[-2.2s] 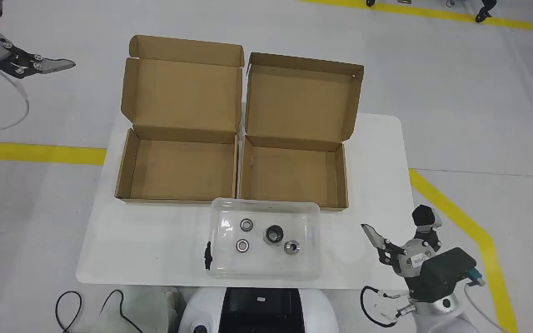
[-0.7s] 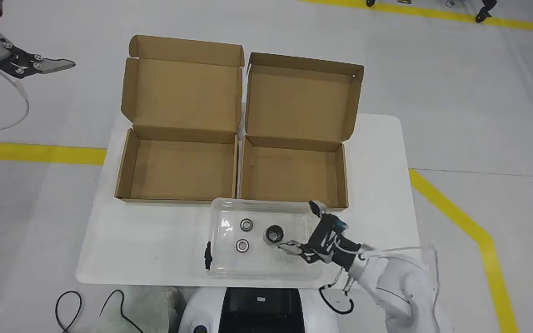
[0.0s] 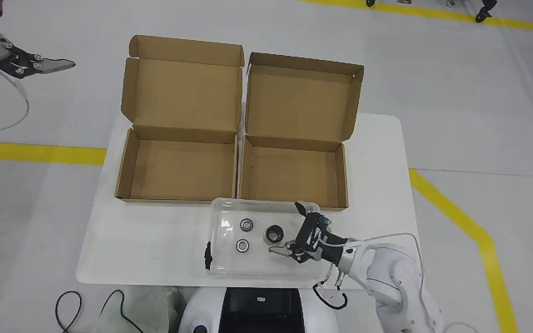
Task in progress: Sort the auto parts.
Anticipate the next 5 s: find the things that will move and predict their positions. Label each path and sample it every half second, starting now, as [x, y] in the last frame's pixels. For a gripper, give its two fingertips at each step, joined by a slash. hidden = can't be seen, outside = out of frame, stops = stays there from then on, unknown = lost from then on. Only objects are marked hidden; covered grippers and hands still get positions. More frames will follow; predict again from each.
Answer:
large dark cylindrical bearing: [274, 235] [274, 235] [274, 235] [274, 235] hidden hidden [264, 230] [252, 222] [247, 202] [259, 182] [270, 164]
robot's right gripper: [270, 255]/[295, 204] [268, 262]/[286, 209] [266, 258]/[281, 216] [265, 259]/[280, 219] [263, 258]/[278, 219] [268, 244]/[274, 229] [260, 241]/[265, 226] [244, 238]/[249, 221] [240, 218]/[246, 197] [253, 202]/[259, 178] [264, 185]/[271, 156]

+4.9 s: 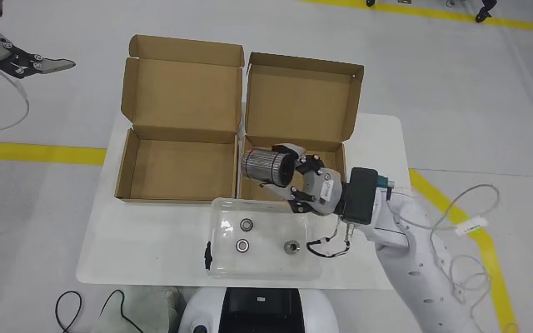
large dark cylindrical bearing: [268, 166] [277, 153] [272, 167] [284, 171] [283, 172] [273, 169] stops
robot's right gripper: [263, 187]/[270, 160] [270, 176]/[279, 146] [264, 187]/[273, 162] [275, 184]/[285, 166] [274, 183]/[283, 169] [262, 178]/[270, 166] [259, 174]/[267, 163] [260, 174]/[269, 164] [260, 178]/[273, 163] [256, 180]/[277, 155] [251, 200]/[268, 164]

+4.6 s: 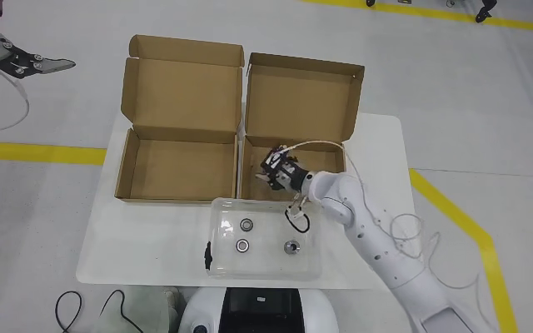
silver metal sleeve: [291, 247] [291, 247] [291, 247] hidden hidden hidden hidden hidden [258, 220] [234, 201] [219, 180]
robot's right gripper: [255, 181]/[275, 154] [252, 205]/[267, 171] [267, 243]/[281, 203] [279, 256]/[292, 222] [282, 261]/[292, 232] [283, 266]/[292, 237] [287, 257]/[290, 248] [278, 246]/[280, 239] [257, 227]/[260, 220] [228, 210]/[230, 202] [212, 200]/[213, 189]

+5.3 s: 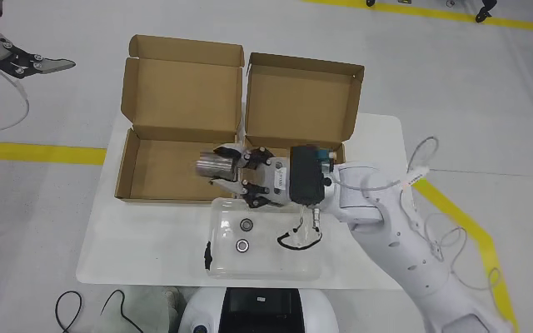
silver metal sleeve: [216, 166] [231, 156] [249, 160] [251, 165] [261, 168] [277, 167] [293, 171] stops
robot's right gripper: [213, 182]/[214, 170] [227, 173]/[229, 159] [243, 178]/[246, 163] [245, 179]/[247, 168] [255, 177]/[258, 169] [272, 174]/[276, 168] [287, 179]/[292, 175] [290, 179]/[294, 175] [286, 180]/[291, 176] [282, 180]/[296, 167] [268, 187]/[284, 167]

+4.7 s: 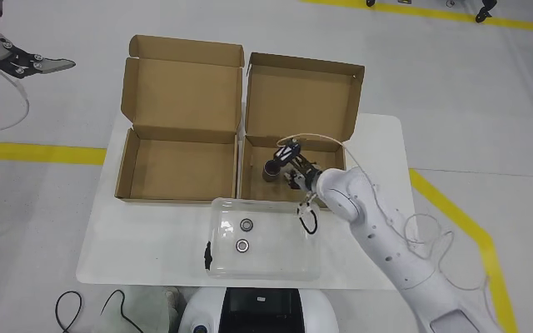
robot's right gripper: [282, 178]/[296, 165] [256, 200]/[269, 177] [239, 244]/[246, 218] [236, 247]/[243, 221] [237, 246]/[244, 223] [240, 248]/[247, 227] [242, 243]/[250, 222] [240, 241]/[249, 218] [239, 238]/[246, 217] [240, 229]/[243, 223] [235, 228]/[238, 222]

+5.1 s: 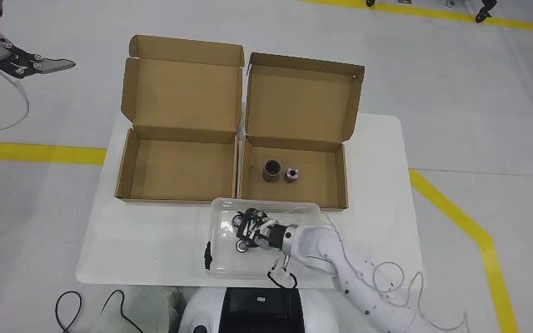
small ring bearing: [238, 221] [223, 214] [214, 198] [210, 181] [213, 177] [216, 175] [216, 174] hidden hidden hidden hidden
robot's right gripper: [232, 229]/[235, 222] [217, 229]/[219, 221] [211, 208]/[213, 198] [205, 196]/[208, 184] [209, 191]/[212, 178] [213, 186]/[216, 175] [211, 185]/[214, 176] [208, 179]/[211, 172] [202, 183]/[204, 177] [197, 183]/[200, 177] [197, 182]/[201, 172]

